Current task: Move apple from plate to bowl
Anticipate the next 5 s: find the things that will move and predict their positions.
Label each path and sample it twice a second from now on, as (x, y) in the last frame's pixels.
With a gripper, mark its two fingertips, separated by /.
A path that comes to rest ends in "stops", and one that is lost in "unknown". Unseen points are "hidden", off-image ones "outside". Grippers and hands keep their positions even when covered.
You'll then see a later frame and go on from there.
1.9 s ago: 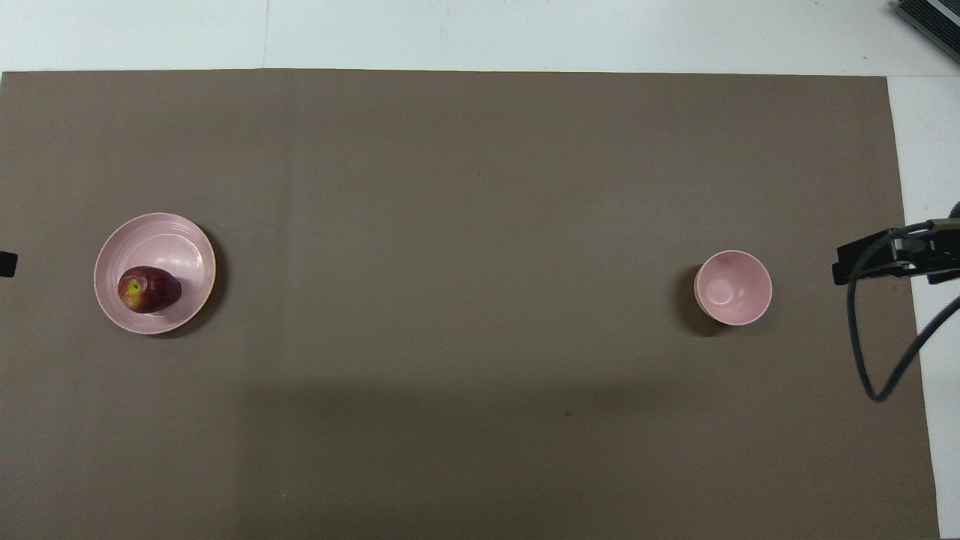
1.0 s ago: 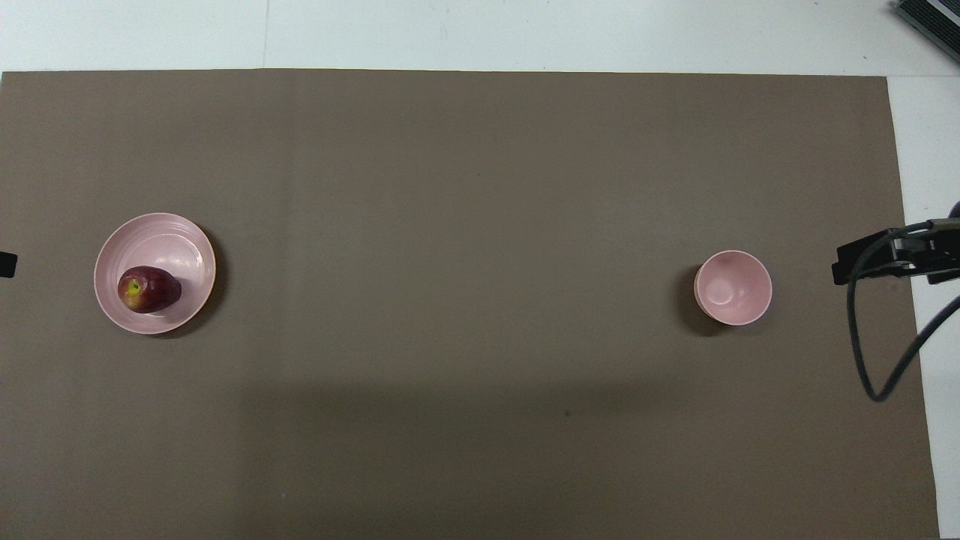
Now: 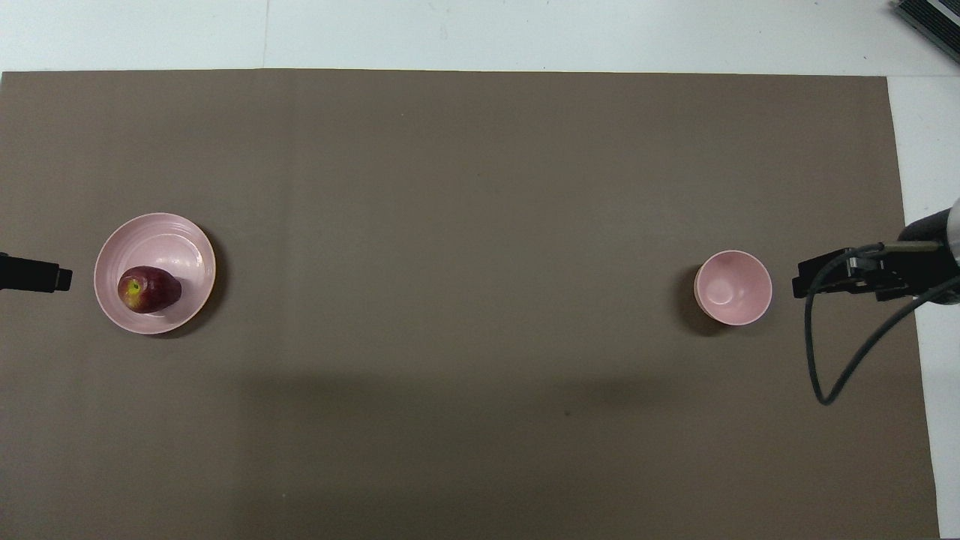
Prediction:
dark red apple: (149, 289) (149, 289) (149, 289) (149, 289) (151, 286) (203, 283) (273, 280) (317, 296) (343, 302) (361, 312) (367, 313)
robot's left gripper: (60, 278)/outside (107, 280)/(40, 265) (158, 286)/(105, 276) (166, 290)/(114, 280) (160, 286)/(121, 279) (206, 280)/(173, 283) (278, 269)/(254, 278) (323, 287)/(304, 297) (354, 291)/(335, 304) (374, 306)/(354, 318) (364, 303)/(340, 321)
robot's right gripper: (878, 291)/(800, 287) (785, 320)/(723, 301) (703, 336)/(647, 308) (636, 334)/(589, 298) (580, 340)/(540, 292) (525, 340)/(496, 280) (442, 342)/(432, 273) (388, 325)/(404, 258) (354, 345)/(369, 276) (349, 342)/(360, 287) (349, 339)/(359, 286)

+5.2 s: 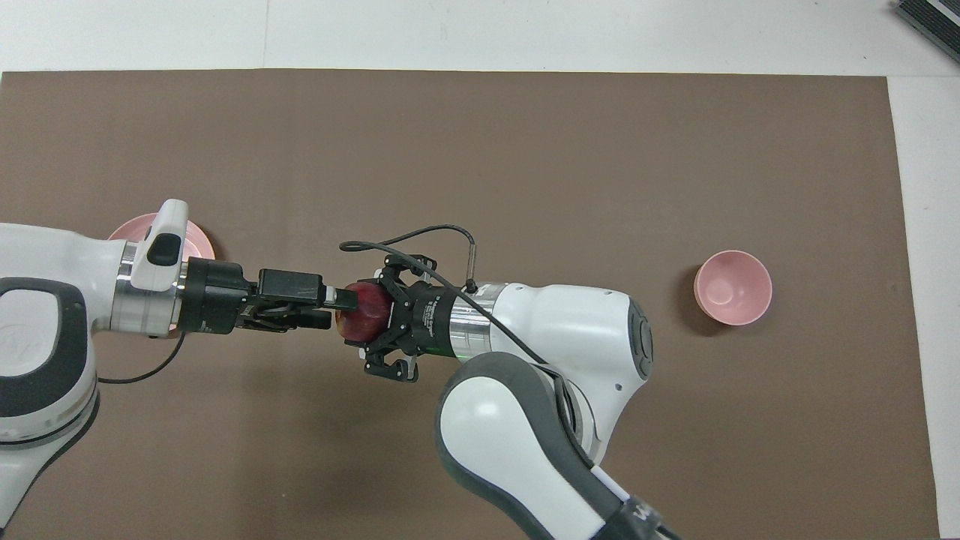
dark red apple: (367, 310) (379, 303) (436, 293) (529, 272) (612, 271) (725, 276) stops
robot's left gripper: (352, 300)/(327, 318) (294, 306)/(241, 304) (217, 270)/(154, 266) (97, 240)/(6, 229) (53, 258)/outside (20, 265)/outside (20, 266)/outside (20, 267)/outside (22, 273)/outside stops
robot's right gripper: (352, 335)/(363, 282) (388, 322)/(389, 270) (482, 295)/(459, 256) (572, 273)/(536, 253) (676, 263)/(637, 262) (737, 282)/(698, 286) (751, 284)/(710, 289) (805, 272)/(749, 280) (893, 236)/(819, 242) (897, 260)/(817, 254) (924, 270)/(838, 263)

